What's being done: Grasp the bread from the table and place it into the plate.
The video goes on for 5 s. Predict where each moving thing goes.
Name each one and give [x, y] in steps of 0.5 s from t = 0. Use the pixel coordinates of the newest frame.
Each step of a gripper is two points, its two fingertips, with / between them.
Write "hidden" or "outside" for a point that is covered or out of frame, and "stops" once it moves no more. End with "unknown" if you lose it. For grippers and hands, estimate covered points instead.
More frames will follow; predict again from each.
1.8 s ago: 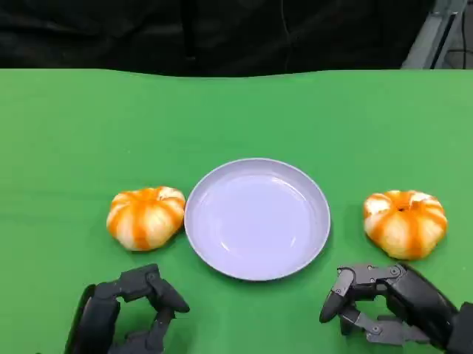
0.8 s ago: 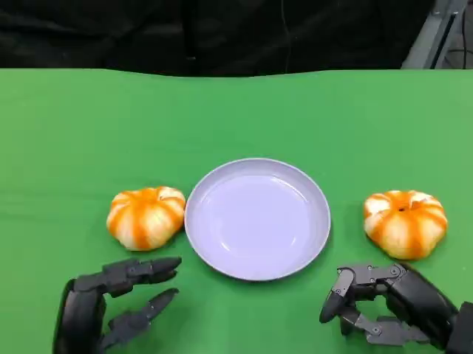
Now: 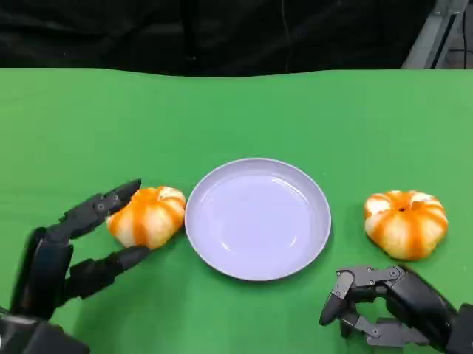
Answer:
orange striped bread bun: [146, 218] [147, 218] [150, 218] [150, 217] [148, 217] [146, 216] [145, 216] [145, 214] [146, 212] [146, 194] [158, 174]
left gripper: [149, 250]/[140, 181] [152, 255]/[152, 181] [160, 261]/[162, 184] [171, 261]/[172, 181] [167, 257]/[170, 184] [163, 253]/[169, 187] [158, 251]/[168, 188] [155, 247]/[168, 191] [156, 243]/[169, 195] [156, 226]/[164, 178] [167, 210]/[175, 160]

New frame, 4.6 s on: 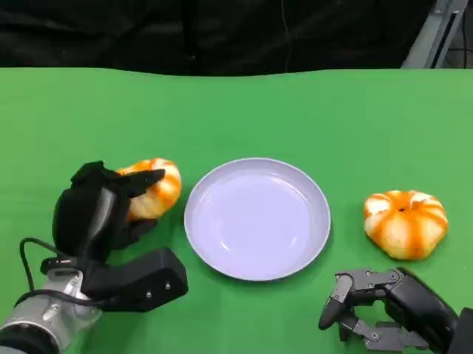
orange striped bread bun: [146, 190] [161, 171] [192, 165] [227, 175] [242, 185] [249, 193] [255, 202] [259, 206] [265, 203] [282, 222] [290, 234]
left gripper: [156, 222]/[164, 173] [170, 207]/[178, 157] [200, 204]/[210, 152] [232, 213]/[246, 162] [246, 221]/[262, 172] [249, 226]/[269, 180] [253, 231]/[276, 188] [258, 234]/[281, 192] [264, 234]/[284, 181] [275, 225]/[285, 163] [280, 214]/[284, 149]
right gripper: [337, 313]/[321, 327] [338, 314]/[322, 328] [337, 314]/[321, 328] [336, 314]/[320, 328] [335, 315]/[318, 330] [333, 317]/[317, 331] [332, 318]/[315, 333] [330, 319]/[313, 335] [330, 321]/[313, 336] stops

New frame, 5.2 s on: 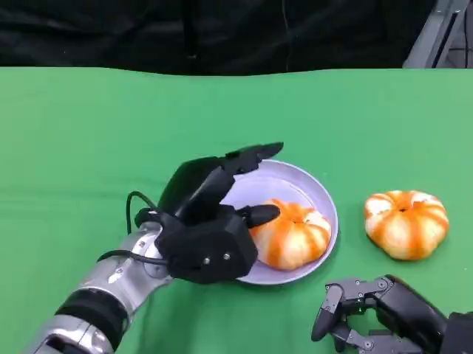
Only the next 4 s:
left gripper: [279, 211]/[282, 145] [252, 185]/[249, 113] [220, 190]/[214, 111] [190, 210]/[184, 129] [160, 231]/[154, 153] [151, 265]/[147, 192] [159, 285]/[154, 224] [163, 288]/[149, 233] [158, 290]/[168, 266]

